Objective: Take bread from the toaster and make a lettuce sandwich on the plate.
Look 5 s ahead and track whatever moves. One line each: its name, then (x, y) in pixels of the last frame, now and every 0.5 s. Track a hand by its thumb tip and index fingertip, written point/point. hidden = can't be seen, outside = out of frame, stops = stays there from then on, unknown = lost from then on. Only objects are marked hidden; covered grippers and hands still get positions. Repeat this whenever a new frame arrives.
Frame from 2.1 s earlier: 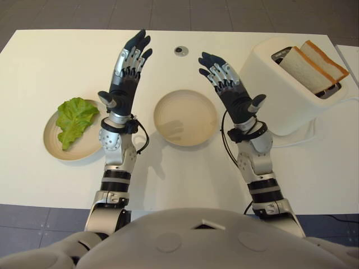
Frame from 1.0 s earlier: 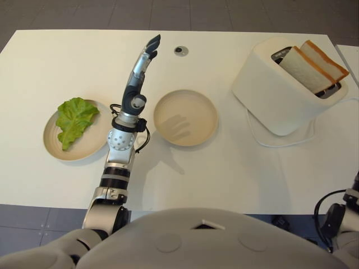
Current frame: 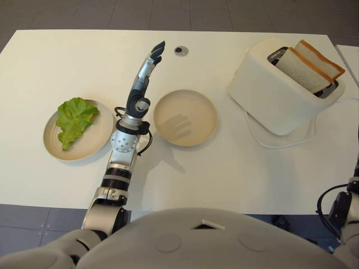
slice of white bread: (316, 67) (317, 67) (316, 67) (314, 66) (315, 64) (330, 44) (332, 33) (267, 72) (203, 110) (177, 126) (177, 126)
green lettuce leaf: (76, 120) (76, 120) (76, 120) (76, 120) (76, 120) (76, 120) (76, 120) (76, 120) (76, 120) (82, 116) (93, 111)
round tan plate: (186, 118) (186, 118) (186, 118) (186, 118) (186, 118) (186, 118) (185, 118) (182, 122) (179, 126) stops
left robot hand: (144, 104)/(164, 42) (141, 104)/(160, 41) (142, 104)/(161, 42) (143, 105)/(163, 44) (144, 107)/(163, 46) (144, 107)/(163, 46) (140, 109)/(156, 51) (116, 120)/(122, 77) (93, 132)/(88, 103) (86, 131)/(82, 111) (91, 121)/(93, 106)
right robot hand: outside (348, 43)/(353, 22) (342, 61)/(345, 34) (339, 73)/(338, 48) (328, 83)/(327, 55) outside outside outside (184, 119)/(185, 106) (191, 114)/(186, 97) (203, 105)/(189, 81)

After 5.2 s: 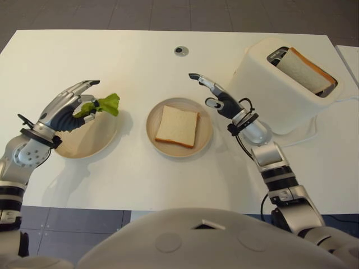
slice of white bread: (177, 127) (177, 127) (180, 126) (182, 126) (182, 126) (182, 126) (182, 126) (182, 125) (183, 125) stops
slice of white bread: (303, 73) (303, 73) (303, 73) (303, 73) (305, 69) (315, 48) (325, 28) (290, 50) (243, 84) (196, 118) (187, 122)
green lettuce leaf: (98, 108) (147, 110) (182, 117) (187, 118) (187, 118) (187, 118) (187, 118) (186, 117) (184, 116) (183, 115) (184, 111)
round tan plate: (179, 127) (179, 127) (182, 127) (184, 126) (184, 126) (184, 126) (184, 126) (184, 126) (185, 125) stops
round beige plate: (84, 128) (90, 124) (95, 119) stops
left robot hand: (93, 117)/(98, 104) (142, 120)/(148, 108) (182, 133)/(186, 116) (183, 133)/(191, 103) (173, 126)/(186, 83) (174, 127)/(186, 85) (175, 127)/(186, 86) (177, 139)/(191, 100) (179, 153)/(198, 117) (181, 167)/(204, 134) (180, 162)/(202, 128)
right robot hand: (208, 102)/(190, 75) (240, 90)/(201, 54) (259, 85)/(208, 44) (290, 71)/(267, 26) (329, 54)/(345, 1) outside outside outside outside (204, 109)/(196, 104) (235, 88)/(212, 67)

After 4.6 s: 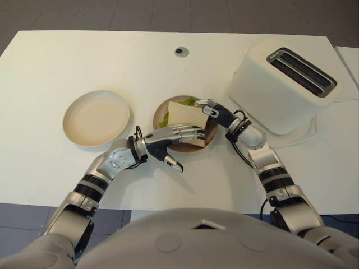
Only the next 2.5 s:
slice of white bread: (184, 125) (185, 123) (185, 122) (181, 105) (179, 82) (179, 82)
slice of white bread: (187, 124) (187, 122) (185, 121) (181, 103) (179, 80) (179, 80)
green lettuce leaf: (183, 114) (185, 110) (184, 109) (180, 94) (177, 72) (177, 72)
round tan plate: (186, 124) (186, 122) (186, 122) (183, 104) (179, 81) (179, 81)
left robot hand: (182, 170)/(205, 138) (180, 161)/(201, 126) (179, 171)/(194, 149) (176, 152)/(186, 140) (152, 112)/(177, 70) (101, 111)/(147, 35)
right robot hand: (204, 109)/(196, 104) (243, 82)/(217, 58) (231, 125)/(210, 105) (196, 147)/(189, 134) (217, 106)/(199, 67) (286, 91)/(254, 21)

